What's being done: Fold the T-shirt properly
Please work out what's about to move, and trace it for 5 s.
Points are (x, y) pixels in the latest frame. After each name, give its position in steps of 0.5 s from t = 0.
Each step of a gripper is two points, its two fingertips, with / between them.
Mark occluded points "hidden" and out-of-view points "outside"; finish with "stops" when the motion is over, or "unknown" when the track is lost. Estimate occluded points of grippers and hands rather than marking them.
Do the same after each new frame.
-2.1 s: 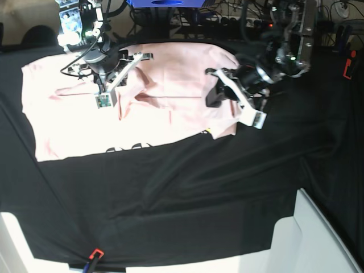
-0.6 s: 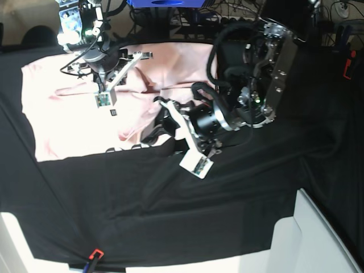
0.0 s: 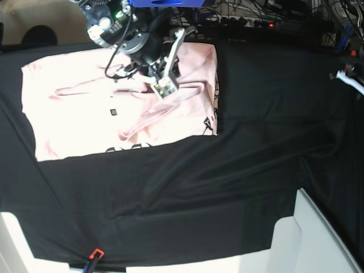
robot's left gripper: (350, 94)/(350, 94) (354, 59)/(354, 59) (351, 62)/(351, 62) (351, 62)/(351, 62) (351, 62)/(350, 62) (351, 62)/(350, 62) (351, 66)/(351, 66) (348, 65)/(348, 65) stops
robot's right gripper: (177, 72)/(177, 72) (192, 87)/(187, 90) (209, 77)/(189, 89) (213, 76)/(185, 92) (206, 89)/(193, 96) (184, 86)/(184, 87) (155, 73)/(154, 73) (140, 72)/(139, 72) (119, 69)/(118, 70) (108, 62)/(108, 63) (125, 52)/(105, 57)

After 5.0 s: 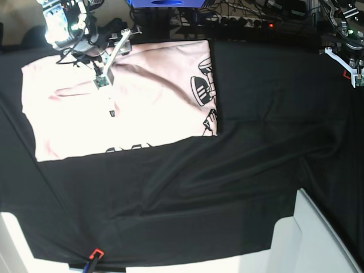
pink printed T-shirt: (117, 100) (117, 100) (117, 100) (117, 100) (117, 100) (117, 100) (116, 100) (118, 101) (122, 101) (126, 101) (125, 101)
robot's left gripper: (348, 67)/(348, 67) (335, 69)/(335, 69) (311, 79)/(310, 79) (300, 111)/(284, 110) (249, 94)/(234, 90) (238, 87)/(225, 86) (197, 89)/(184, 86) (200, 89)/(199, 89) (244, 95)/(242, 95) (184, 107)/(183, 106) (130, 97)/(128, 96)
robot's right gripper: (125, 50)/(105, 55) (107, 86)/(105, 87) (104, 75)/(104, 75) (104, 78)/(104, 78) (93, 92)/(93, 92) (94, 90)/(93, 91) (94, 87)/(94, 87) (84, 92)/(84, 92) (77, 96)/(77, 96) stops

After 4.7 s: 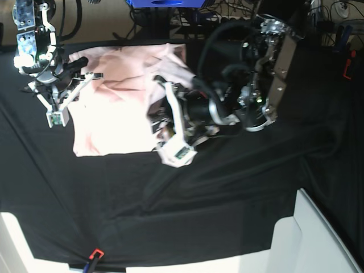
pink printed T-shirt: (127, 101) (124, 101) (120, 100) (118, 100) (118, 100) (118, 100) (118, 100) (117, 100) (115, 101) stops
robot's left gripper: (153, 108)/(152, 107) (122, 98)/(120, 96) (105, 106)/(104, 105) (98, 110)/(94, 107) (95, 130)/(80, 116) (210, 131)/(210, 131) (275, 96)/(275, 96) (264, 88)/(264, 88) (263, 88)/(263, 88) (259, 88)/(259, 88) (251, 91)/(237, 86)
robot's right gripper: (77, 96)/(77, 96) (70, 97)/(70, 97) (53, 100)/(52, 100) (53, 102)/(52, 102) (53, 101)/(53, 101) (79, 116)/(79, 116) (92, 136)/(80, 139) (86, 131)/(66, 137) (84, 132)/(82, 133) (78, 137)/(77, 138) (83, 131)/(62, 143)

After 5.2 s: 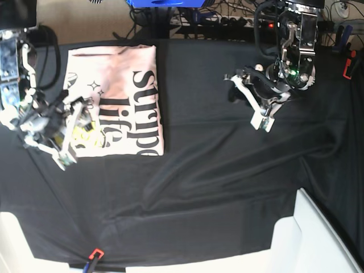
pink printed T-shirt: (113, 101) (113, 101) (113, 101) (113, 102) (110, 101) (109, 98) (117, 112) (130, 136) (170, 162) (213, 203) (152, 233)
robot's left gripper: (243, 98)/(229, 94) (192, 109)/(169, 99) (173, 96)/(150, 91) (152, 103)/(129, 97) (137, 97)/(115, 85) (131, 90)/(123, 87) (125, 92)/(121, 90) (133, 133)/(128, 131) (151, 152)/(146, 151) (246, 209)/(242, 211) (117, 214)/(117, 208)
robot's right gripper: (88, 128)/(64, 142) (84, 115)/(60, 127) (90, 105)/(66, 117) (91, 101)/(68, 113) (91, 99)/(68, 111) (94, 99)/(70, 111) (94, 99)/(70, 111) (93, 96)/(69, 108) (92, 96)/(69, 108) (92, 95)/(69, 107) (92, 85)/(69, 96)

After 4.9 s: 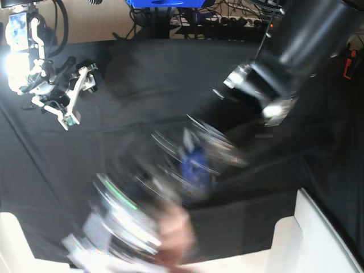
pink printed T-shirt: (154, 247) (145, 173) (164, 140) (165, 136) (159, 139) (161, 133) (164, 128) (159, 119) (160, 114) (160, 111) (160, 111)
robot's left gripper: (146, 250)/(141, 244) (175, 166)/(176, 161) (187, 125)/(189, 120) (182, 127)/(191, 111) (154, 129)/(168, 112) (156, 128)/(171, 113) (160, 105)/(171, 87) (143, 81)/(151, 59) (144, 120)/(146, 95) (256, 149)/(253, 145) (323, 118)/(320, 115)
robot's right gripper: (93, 87)/(70, 99) (34, 76)/(10, 75) (29, 92)/(5, 91) (29, 93)/(5, 91) (30, 92)/(6, 91) (29, 96)/(5, 94) (29, 102)/(5, 99) (28, 103)/(4, 101) (31, 100)/(7, 97) (66, 107)/(41, 112) (81, 126)/(56, 137)

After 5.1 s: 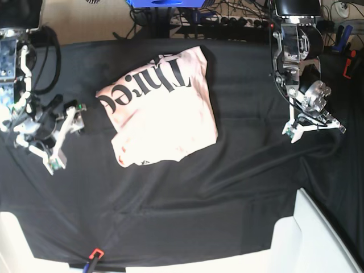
robot's left gripper: (325, 116)/(322, 113) (348, 114)/(346, 110) (346, 108)/(345, 105) (346, 108)/(345, 105) (346, 104)/(345, 101) (346, 106)/(345, 102) (346, 105)/(345, 102) (338, 111)/(337, 108) (273, 129)/(271, 126) (214, 128)/(212, 125) (240, 117)/(237, 114)
robot's right gripper: (80, 130)/(55, 142) (113, 137)/(92, 157) (129, 146)/(109, 164) (127, 144)/(114, 155) (125, 152)/(124, 153) (145, 169)/(145, 169) (147, 165)/(146, 165) (143, 166)/(132, 176) (97, 149)/(97, 149) (70, 115)/(70, 115) (70, 100)/(70, 100)

